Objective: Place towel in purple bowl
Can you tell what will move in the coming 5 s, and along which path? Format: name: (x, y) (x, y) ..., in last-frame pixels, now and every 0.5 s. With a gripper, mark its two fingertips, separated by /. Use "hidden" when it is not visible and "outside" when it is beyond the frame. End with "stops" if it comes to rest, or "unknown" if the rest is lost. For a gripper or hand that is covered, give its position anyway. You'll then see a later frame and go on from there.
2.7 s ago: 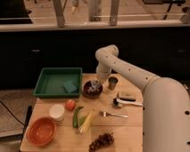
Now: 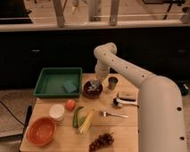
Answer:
gray towel: (94, 85) (94, 85) (94, 85) (94, 86) (94, 87) (94, 89) stops
robot's right gripper: (100, 84)/(99, 83) (101, 84)/(98, 83) (101, 84)/(98, 83) (106, 87)/(93, 81) (108, 88)/(92, 80) stops

